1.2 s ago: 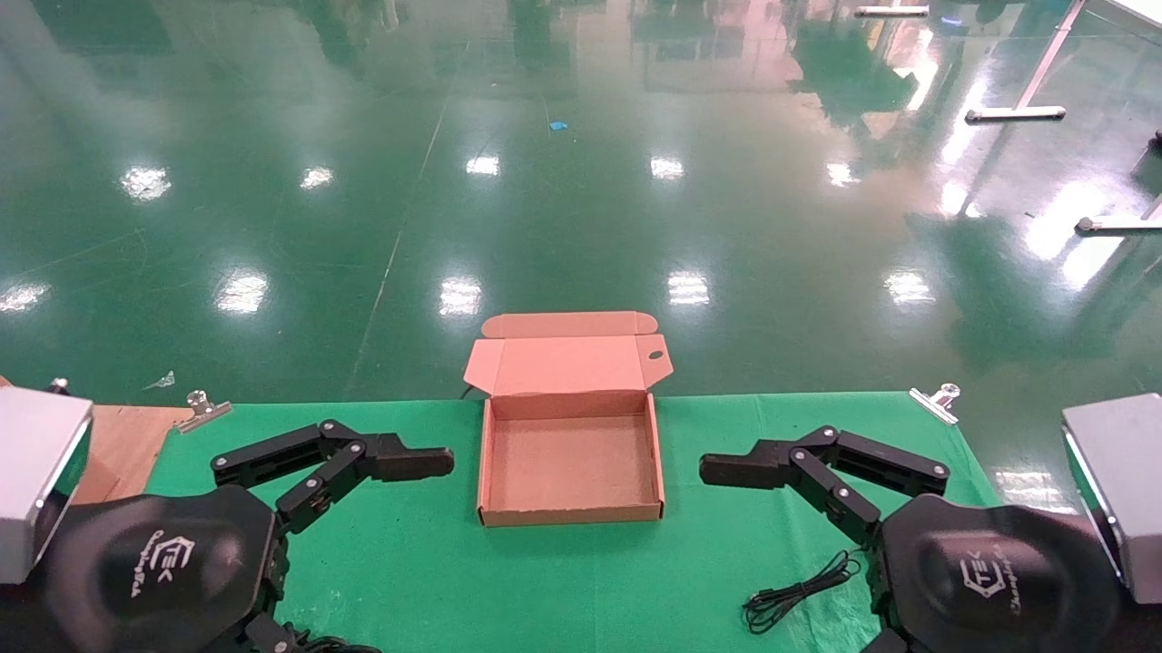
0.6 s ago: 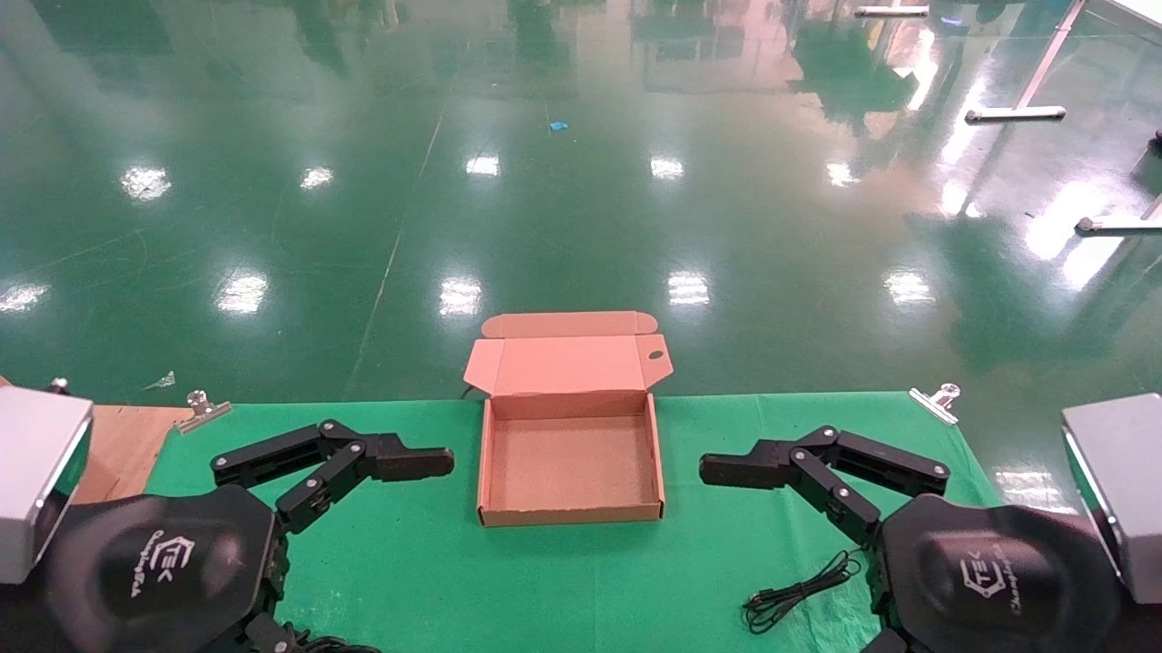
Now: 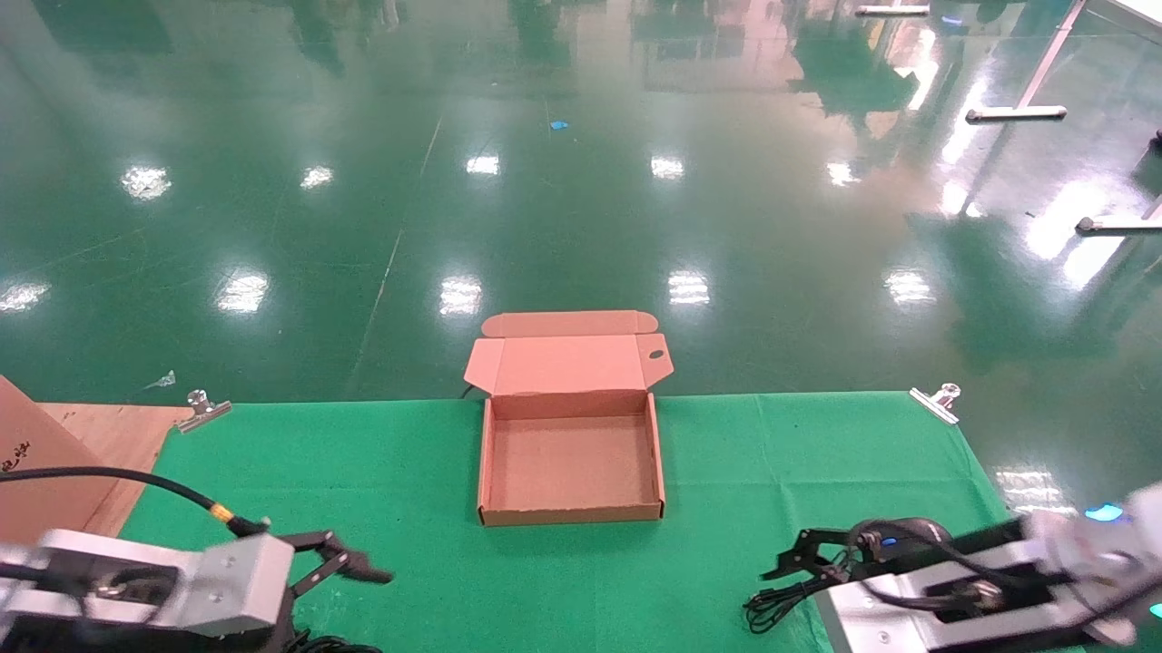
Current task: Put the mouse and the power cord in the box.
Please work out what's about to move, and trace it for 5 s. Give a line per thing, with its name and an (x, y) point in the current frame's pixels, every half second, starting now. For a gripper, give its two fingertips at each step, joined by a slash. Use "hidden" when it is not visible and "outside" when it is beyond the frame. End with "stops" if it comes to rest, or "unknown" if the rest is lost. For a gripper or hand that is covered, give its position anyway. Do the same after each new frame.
black wired mouse: (866, 559) (866, 559) (866, 559) (866, 559) (866, 559) (866, 559) (866, 559) (820, 551) (763, 541) (688, 415) (677, 417)
black bundled power cord: (301, 646) (301, 646) (301, 646) (301, 646) (305, 640) (305, 640) (302, 645) (319, 605) (341, 553) (476, 337) (534, 338)
robot's left gripper: outside/(384, 585) outside/(311, 602) outside/(321, 607) outside/(318, 590) outside/(313, 595) outside/(313, 629) outside/(310, 651) outside/(311, 644) (348, 565)/(352, 550) (454, 389)/(458, 374) (520, 352)/(523, 338)
robot's right gripper: outside/(775, 605) outside/(813, 580) (845, 619)/(809, 549) (839, 605)/(807, 536) (832, 618)/(802, 549) (830, 619)/(805, 562) (825, 613)/(811, 584) (812, 585)/(809, 576) (773, 521)/(771, 515) (722, 411)/(720, 405) (693, 394)/(692, 389)

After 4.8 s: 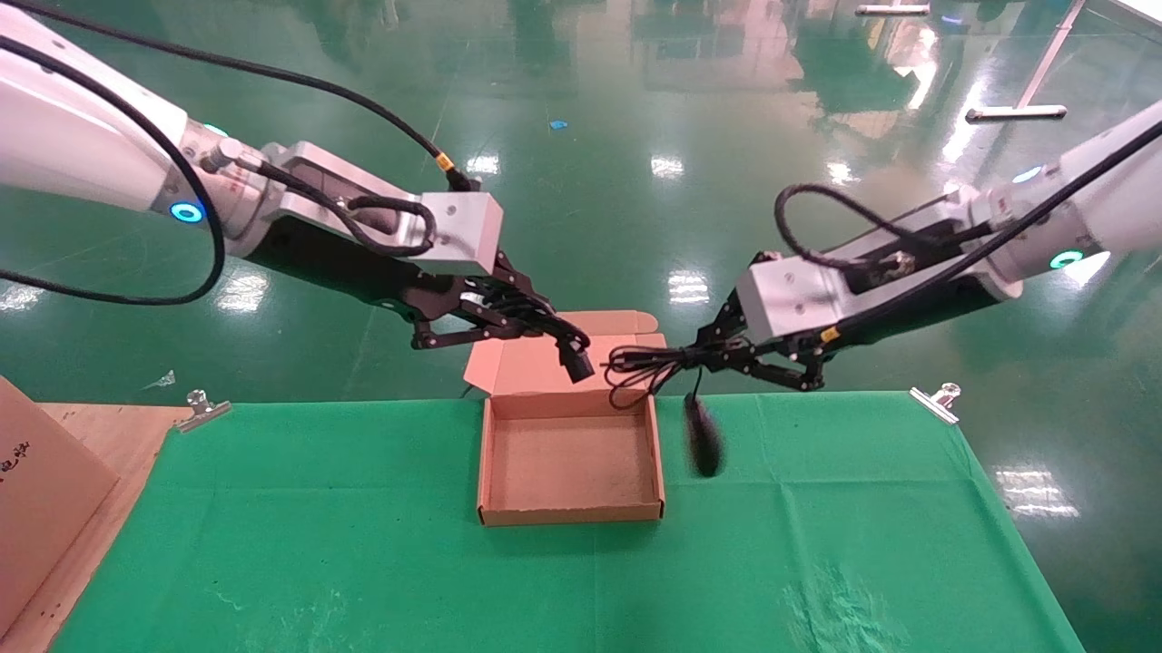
black wired mouse: (685, 408) (666, 430) (670, 461) (705, 468) (656, 468) (617, 420) (599, 427) (605, 434) (616, 440) stops
black bundled power cord: (534, 321) (534, 363) (561, 401) (583, 442) (598, 462) (595, 459) stops
robot's left gripper: (508, 351)/(512, 336) (535, 339)/(536, 327) (572, 398)/(570, 387) (587, 437)/(584, 423) (572, 417)/(565, 388) (512, 384)/(494, 332) (463, 371)/(436, 306) (457, 367)/(427, 302) (464, 369)/(433, 303) (482, 380)/(448, 309) (482, 409)/(451, 326)
robot's right gripper: (700, 392)/(698, 386) (691, 401)/(689, 395) (713, 426)/(712, 421) (715, 442)/(713, 436) (686, 433)/(684, 427) (637, 379)/(635, 374) (604, 392)/(603, 387) (602, 424)/(600, 419) (602, 431)/(599, 415) (586, 470)/(588, 423) (591, 498)/(609, 420)

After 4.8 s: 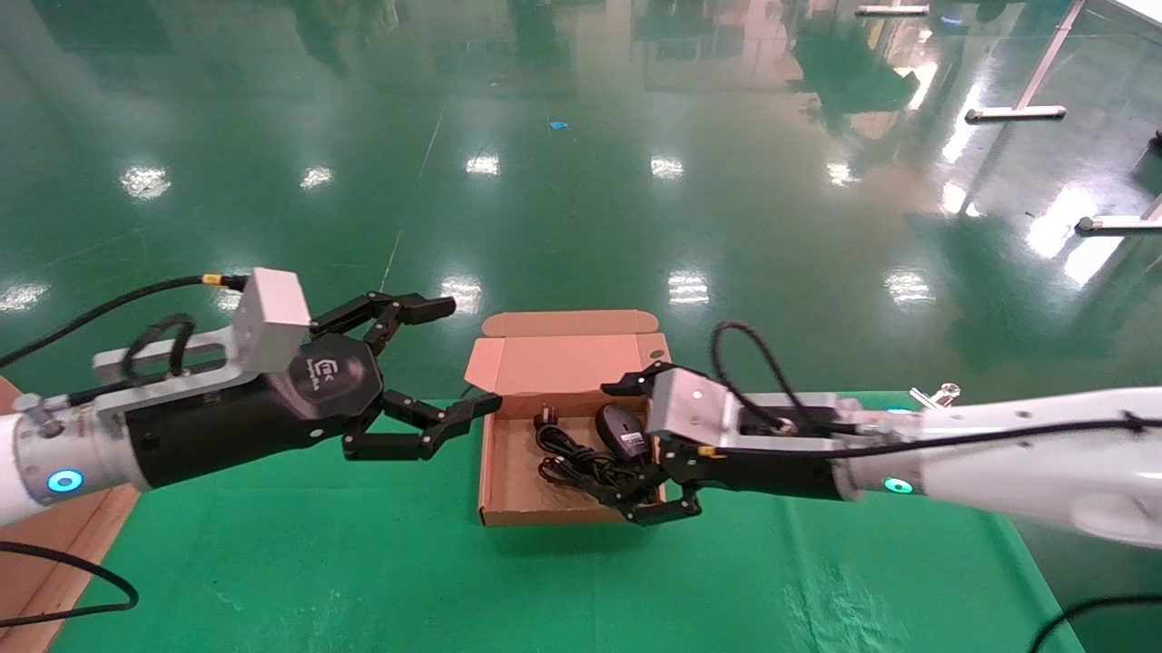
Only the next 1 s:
robot's left gripper: (484, 393)/(451, 316) (474, 447)/(448, 350) (446, 576)/(439, 436)
robot's right gripper: (586, 489)/(597, 421) (609, 516)/(631, 424) (668, 597)/(682, 466)

